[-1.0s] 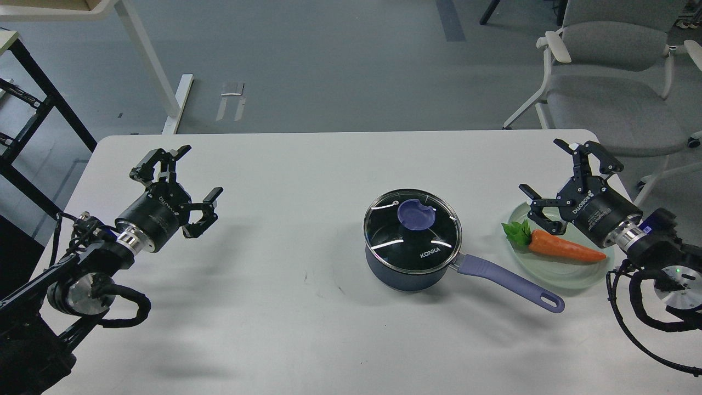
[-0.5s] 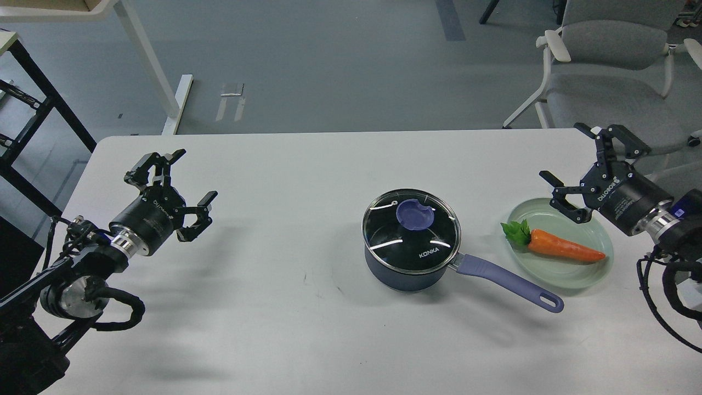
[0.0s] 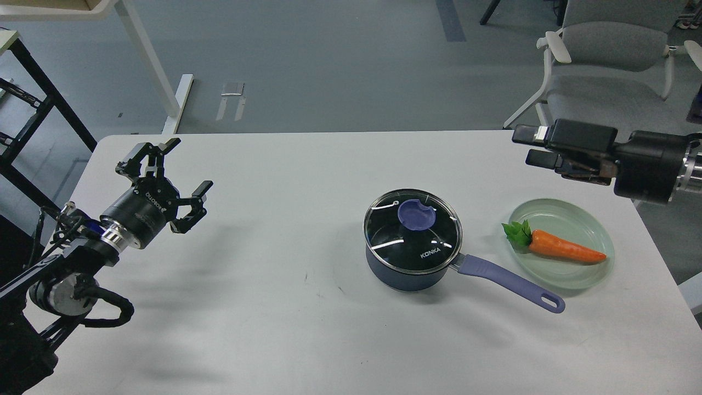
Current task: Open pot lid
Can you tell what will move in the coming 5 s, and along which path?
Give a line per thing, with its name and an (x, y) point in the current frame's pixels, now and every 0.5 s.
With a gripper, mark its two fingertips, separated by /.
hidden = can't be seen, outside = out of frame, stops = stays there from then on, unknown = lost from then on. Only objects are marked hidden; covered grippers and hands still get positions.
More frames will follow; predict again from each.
robot's left gripper: (174, 140)/(205, 179) (175, 139)/(206, 178) (179, 136)/(210, 176) (183, 136)/(214, 175) (180, 109)/(211, 148) (335, 97)/(319, 109) (425, 233)/(407, 188) (434, 236)/(416, 192) (426, 239)/(409, 196) (429, 235)/(415, 203) (434, 228)/(427, 210)
robot's right gripper: (512, 140)/(525, 160) (517, 278)/(537, 240) (516, 304)/(530, 264) (518, 304)/(524, 286) (518, 297)/(523, 283) stops

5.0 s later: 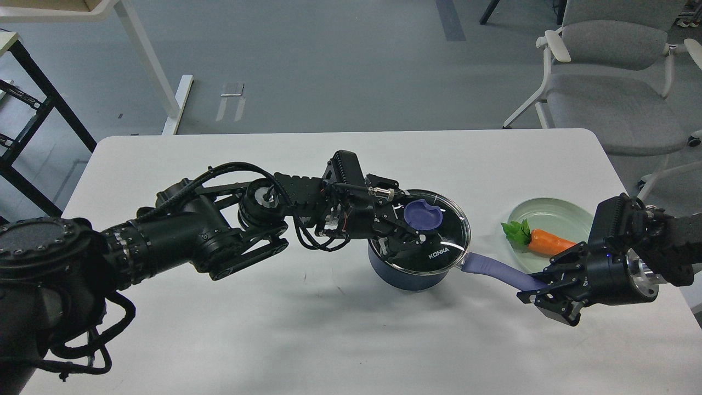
glass pot lid with blue knob: (421, 232) (344, 193) (246, 236) (217, 260) (206, 263) stops
robot's left gripper: (433, 228)/(426, 210) (356, 190)/(349, 172) (253, 227)/(244, 211) (223, 254)/(213, 238) (214, 262)/(198, 240) (214, 267)/(189, 233) (220, 189)/(196, 196) (159, 92)/(183, 134) (172, 109)/(197, 152) (174, 113)/(203, 154) unknown
robot's right gripper: (522, 298)/(527, 283) (523, 298)/(529, 283) (523, 297)/(529, 282) (525, 297)/(531, 282) (525, 297)/(531, 282) (525, 297)/(531, 282) (525, 298)/(531, 281) (526, 307)/(543, 268) (526, 205)/(553, 194) (579, 63)/(565, 111) unknown

